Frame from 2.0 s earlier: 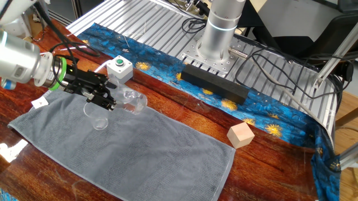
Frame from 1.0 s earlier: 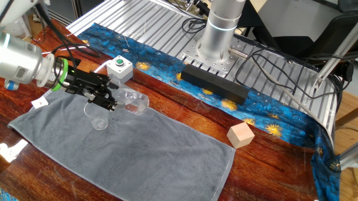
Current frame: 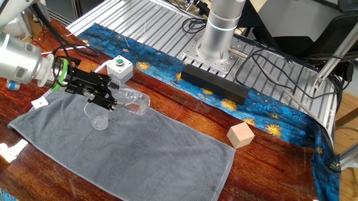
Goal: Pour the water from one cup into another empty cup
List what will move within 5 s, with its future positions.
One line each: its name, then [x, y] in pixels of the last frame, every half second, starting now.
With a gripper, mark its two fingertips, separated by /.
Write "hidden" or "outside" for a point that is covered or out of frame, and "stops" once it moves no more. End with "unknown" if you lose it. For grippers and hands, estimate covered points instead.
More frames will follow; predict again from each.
clear mug with handle: [124, 97] [124, 98] [124, 98] [125, 98] [125, 98] [123, 99] [123, 99] [125, 98] [125, 96] [131, 94] [138, 93]
gripper: [127, 106]/[123, 90] [126, 106]/[122, 90] [126, 106]/[122, 90] [127, 106]/[123, 90] [126, 106]/[123, 90] [125, 106]/[122, 90] [125, 107]/[123, 90] [126, 106]/[123, 90] [127, 104]/[121, 88] [135, 100]/[126, 84] [143, 97]/[132, 81]

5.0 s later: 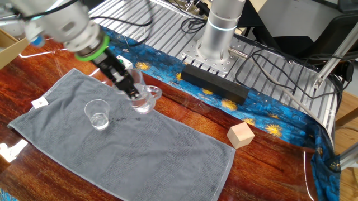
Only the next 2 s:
clear mug with handle: [138, 93] [144, 90] [149, 90] [152, 90] [154, 90]
gripper: [140, 98]/[130, 82] [151, 95]/[138, 80] [157, 93]/[142, 79] [161, 94]/[144, 79] [163, 94]/[146, 80]

